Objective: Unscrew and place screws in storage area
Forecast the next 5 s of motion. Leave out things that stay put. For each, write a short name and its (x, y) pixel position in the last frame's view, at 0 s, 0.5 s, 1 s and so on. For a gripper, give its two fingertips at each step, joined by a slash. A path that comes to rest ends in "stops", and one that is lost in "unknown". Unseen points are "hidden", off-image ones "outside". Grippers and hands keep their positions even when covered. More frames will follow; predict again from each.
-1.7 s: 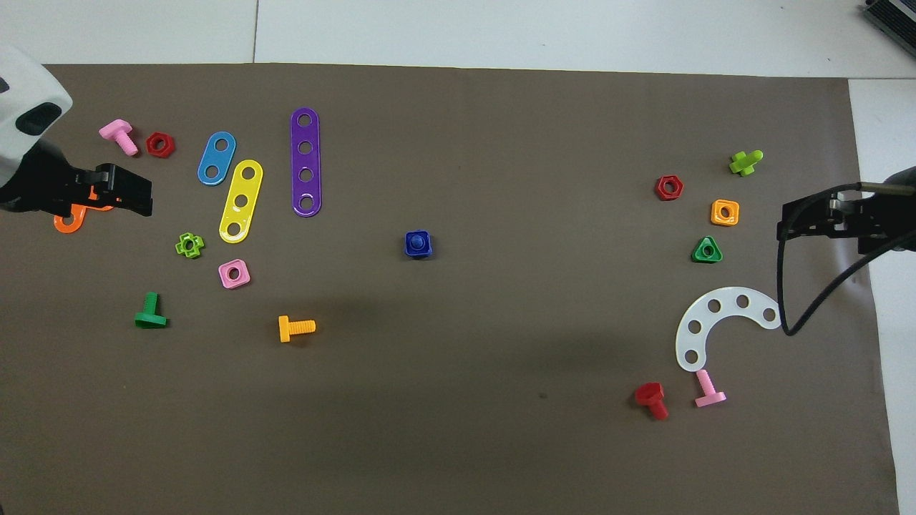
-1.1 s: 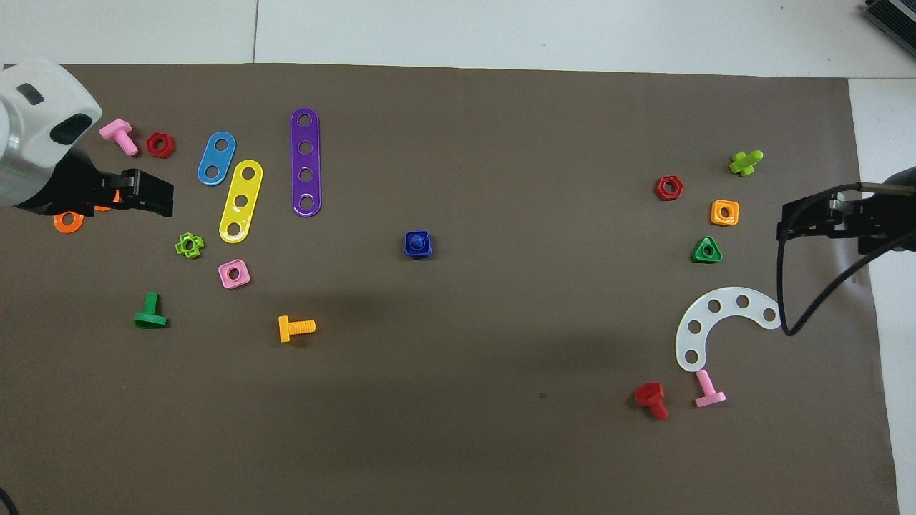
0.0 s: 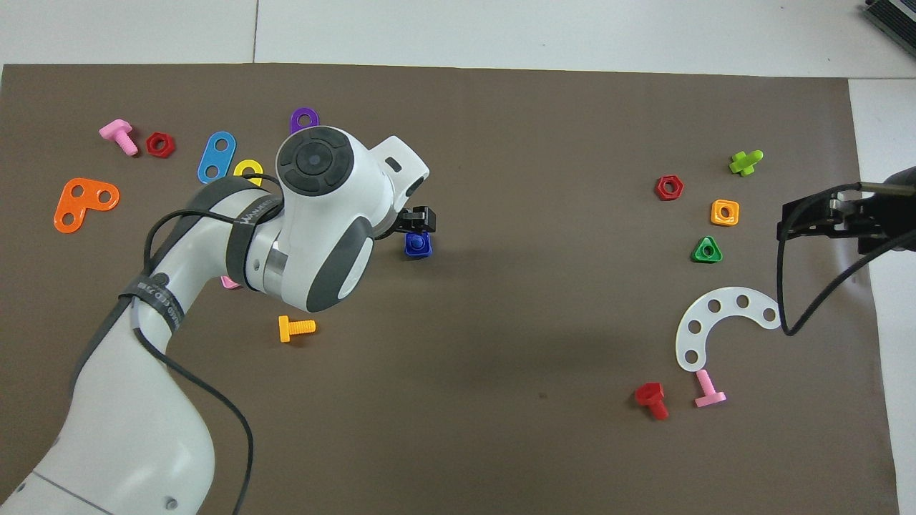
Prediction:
blue square nut: (418, 245) (418, 245) (418, 245) (418, 245) (418, 245) hidden hidden hidden (409, 227) (349, 209) (301, 220)
robot's left gripper: (416, 224)/(363, 225) (435, 228)/(387, 227) (437, 230)/(392, 229) (436, 235)/(394, 234) (438, 243)/(400, 241) (433, 246)/(402, 244) (430, 245)/(403, 243) (427, 242)/(402, 240) (419, 233)/(392, 232) (353, 205)/(327, 205) (303, 225)/(278, 222)

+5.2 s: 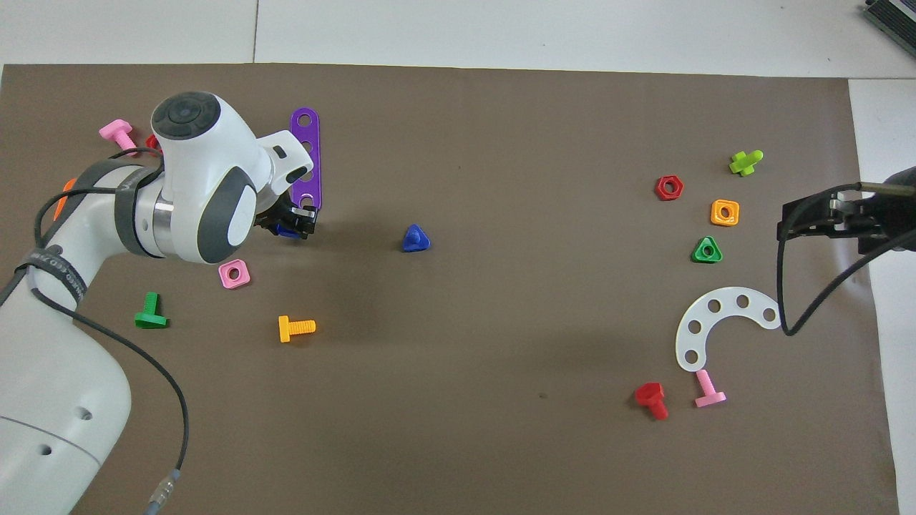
blue square nut: (289, 227) (293, 251) (295, 263) stops
robot's left gripper: (302, 236)/(277, 232) (306, 253)/(268, 248) (275, 225)/(220, 221) (190, 224)/(124, 224) (139, 237)/(61, 237) (138, 236)/(60, 235) (138, 232)/(60, 232) (149, 231)/(74, 232) (150, 234)/(75, 235) (121, 232)/(46, 237) (122, 232)/(47, 237)
robot's right gripper: (860, 244)/(783, 232) (860, 243)/(783, 232) (860, 243)/(783, 232) (860, 243)/(783, 232) (792, 223)/(717, 220) (552, 206)/(493, 208) (450, 230)/(398, 233) (433, 232)/(398, 234) (436, 240)/(404, 243) (430, 236)/(404, 239) (423, 234)/(413, 235)

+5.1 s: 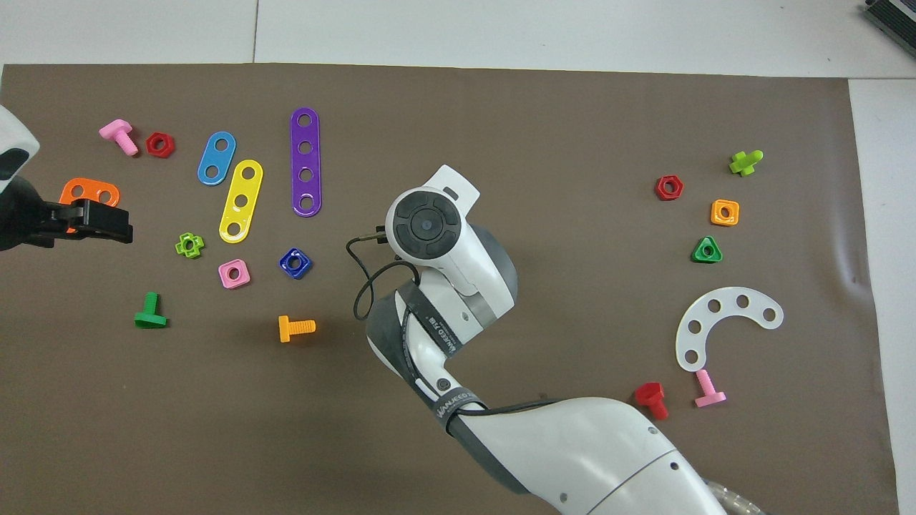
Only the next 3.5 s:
blue triangular-head screw: hidden (532, 173) (612, 187) (655, 228) (659, 237) stops
robot's right gripper: (425, 230)/(415, 231) (547, 166)/(536, 166) (670, 191)/(659, 192) (665, 227)/(655, 228) (678, 230)/(653, 232) (765, 193)/(705, 193) (903, 247)/(830, 237) outside/(854, 244)

